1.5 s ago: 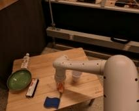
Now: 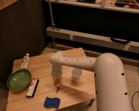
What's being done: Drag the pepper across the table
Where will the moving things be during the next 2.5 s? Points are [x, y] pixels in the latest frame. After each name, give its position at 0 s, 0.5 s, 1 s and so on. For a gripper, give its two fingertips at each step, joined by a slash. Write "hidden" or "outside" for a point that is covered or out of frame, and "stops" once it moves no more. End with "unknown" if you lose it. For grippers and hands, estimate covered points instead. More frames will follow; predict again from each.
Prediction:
red chili pepper: [58, 86] [57, 84] [54, 80] [49, 74] [49, 72] [50, 73]
robot's right gripper: [57, 82]/[55, 82] [56, 80]/[53, 80] [54, 77]/[52, 77] [48, 71]/[45, 71] [48, 70]/[46, 71] [50, 71]/[48, 71]

